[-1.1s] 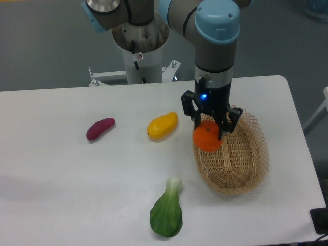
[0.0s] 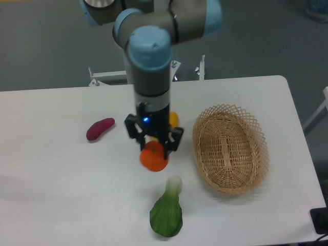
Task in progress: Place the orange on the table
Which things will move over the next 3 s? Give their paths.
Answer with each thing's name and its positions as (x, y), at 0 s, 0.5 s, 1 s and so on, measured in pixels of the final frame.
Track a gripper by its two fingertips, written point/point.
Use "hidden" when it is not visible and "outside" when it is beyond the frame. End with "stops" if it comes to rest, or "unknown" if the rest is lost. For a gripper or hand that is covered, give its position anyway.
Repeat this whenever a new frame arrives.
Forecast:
orange: (154, 156) (123, 174) (110, 182) (107, 187) (109, 188) stops
gripper: (164, 156)/(143, 150) (128, 177)/(109, 170) (120, 183)/(101, 175) (116, 187)/(98, 180) (121, 188)/(100, 180) (127, 191)/(99, 182) (151, 193)/(122, 181)

